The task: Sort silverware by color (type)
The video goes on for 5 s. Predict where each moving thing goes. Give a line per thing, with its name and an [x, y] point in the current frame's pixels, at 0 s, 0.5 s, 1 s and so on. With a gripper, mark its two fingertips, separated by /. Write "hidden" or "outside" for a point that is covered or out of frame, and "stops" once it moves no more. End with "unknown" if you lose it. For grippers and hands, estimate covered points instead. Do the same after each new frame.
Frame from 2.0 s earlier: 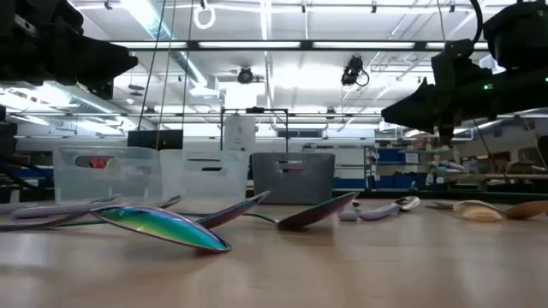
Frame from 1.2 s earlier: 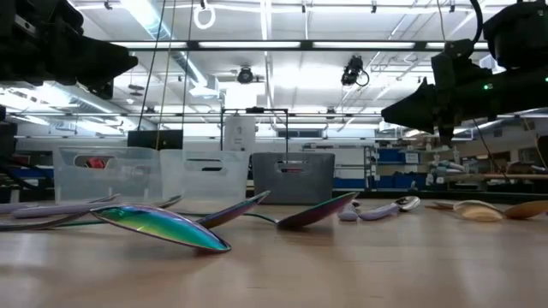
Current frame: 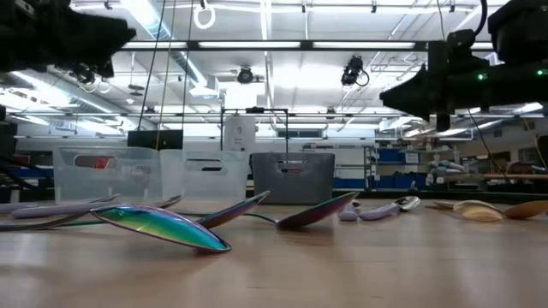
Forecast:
purple-handled spoon: [390, 209] [390, 209] [390, 209] [390, 209] [390, 209] [390, 209] [390, 209] [389, 207] [383, 203] [370, 196] [331, 164]
purple-handled spoon: [348, 211] [348, 211] [348, 211] [348, 211] [348, 211] [348, 211] [348, 211] [319, 209] [299, 207] stops
robot's left gripper: [135, 30]/[126, 22] [143, 28]/[139, 20] [165, 65]/[163, 61] [179, 94]/[177, 89] [187, 106]/[185, 100] [181, 110]/[177, 98] [173, 110]/[168, 96] [171, 108]/[165, 94] [171, 108]/[165, 94] [169, 112]/[163, 98] [171, 112]/[166, 99]
robot's right gripper: [379, 95]/[381, 102] [347, 87]/[350, 95] [314, 89]/[318, 93] [324, 142]/[326, 143] [387, 191]/[377, 190] [394, 196]/[380, 194] [412, 211]/[394, 209] [405, 214]/[401, 214] [395, 204]/[394, 204] [383, 196]/[383, 196] [351, 172]/[351, 172]

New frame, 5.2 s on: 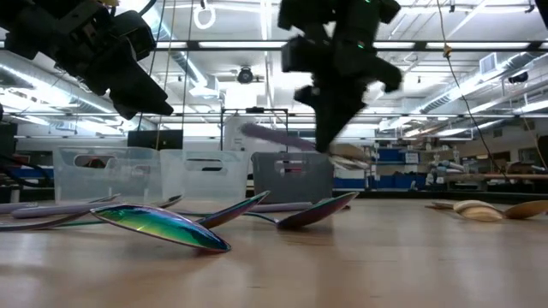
purple-handled spoon: [308, 145] [268, 124] [281, 139] [285, 147] [285, 151] hidden hidden hidden hidden hidden hidden
robot's left gripper: [171, 112]/[166, 99] [171, 112]/[165, 100] [171, 113]/[165, 101] [171, 113]/[165, 101] [173, 123]/[169, 117] [178, 126]/[179, 123] [178, 126]/[179, 122] [178, 126]/[179, 122] [175, 129]/[176, 125] [177, 127]/[179, 122] [178, 125]/[180, 120]
robot's right gripper: [318, 147]/[318, 147] [273, 127]/[273, 127] [286, 144]/[287, 144] [288, 147]/[288, 147] [294, 155]/[294, 155] [303, 169]/[303, 169] [299, 168]/[301, 168] [296, 166]/[300, 167] [263, 131]/[263, 133] [298, 157]/[292, 158] [318, 197]/[308, 196]

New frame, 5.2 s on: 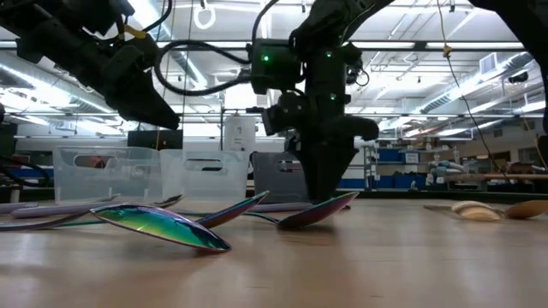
purple-handled spoon: [299, 207] [304, 206] [304, 203] [300, 199] [298, 193] [292, 169] [275, 125] [271, 133] [277, 144] [287, 153] hidden
robot's right gripper: [325, 201]/[315, 200] [332, 209]/[328, 208] [329, 204]/[328, 203] [321, 197]/[321, 197] [319, 191]/[319, 191] [316, 175]/[316, 175] [288, 126]/[288, 126] [276, 128]/[276, 128] [284, 147]/[284, 147] [293, 153]/[294, 153] [297, 155]/[299, 156]

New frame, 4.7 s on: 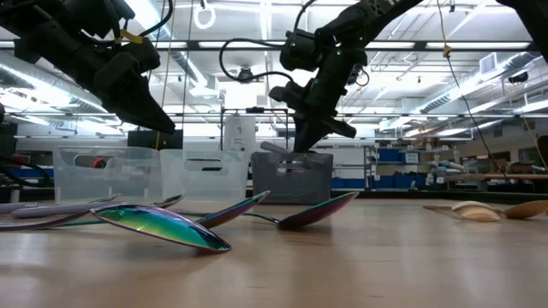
robot's left gripper: [173, 132]/[174, 128] [173, 132]/[174, 128] [169, 136]/[168, 131] [140, 139]/[139, 129] [107, 126]/[104, 109] [92, 140]/[87, 122] [57, 138]/[29, 121] outside outside outside outside
robot's right gripper: [296, 155]/[296, 155] [300, 156]/[304, 158] [282, 140]/[290, 142] [240, 101]/[246, 104] [235, 93]/[241, 95] [244, 99]/[250, 100] [263, 105]/[268, 105] [270, 101]/[277, 100] stops

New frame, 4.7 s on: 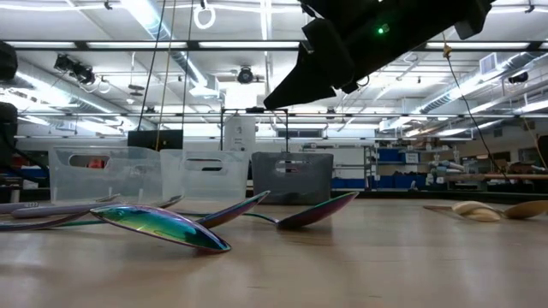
gold spoon: hidden hidden hidden hidden [3, 161] [38, 128] [83, 86] [95, 91] [103, 99] [121, 105] [122, 142]
robot's left gripper: outside outside outside outside outside [41, 101]/[36, 101] [113, 79]/[113, 78] [121, 82]/[121, 82] [125, 93]/[125, 93] [142, 98]/[143, 98] [144, 135]/[145, 135]

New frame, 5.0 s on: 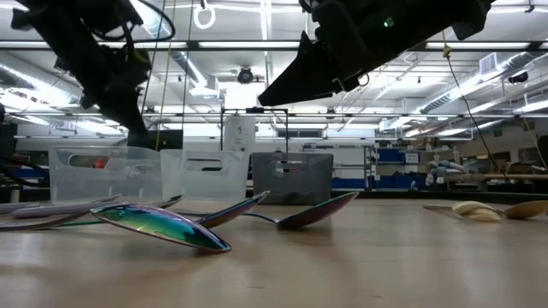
gold spoon: [122, 142] [121, 156] [121, 162] hidden hidden hidden hidden hidden hidden hidden hidden
robot's left gripper: [144, 135]/[145, 135] [135, 159]/[136, 159] [132, 161]/[133, 160] [128, 162]/[134, 161] [157, 120]/[161, 119] [146, 87]/[138, 79] [105, 125]/[94, 116] [49, 183]/[39, 179] [32, 178]/[21, 174] [86, 162]/[77, 159] [142, 169]/[133, 166]
robot's right gripper: [263, 100]/[269, 102] [263, 100]/[268, 102] [263, 100]/[268, 102] [263, 100]/[267, 102] [263, 101]/[268, 103] [266, 107]/[270, 108] [265, 108]/[270, 110] [268, 113]/[272, 113] [300, 97]/[307, 96] [291, 113]/[296, 114] [307, 137]/[312, 137]

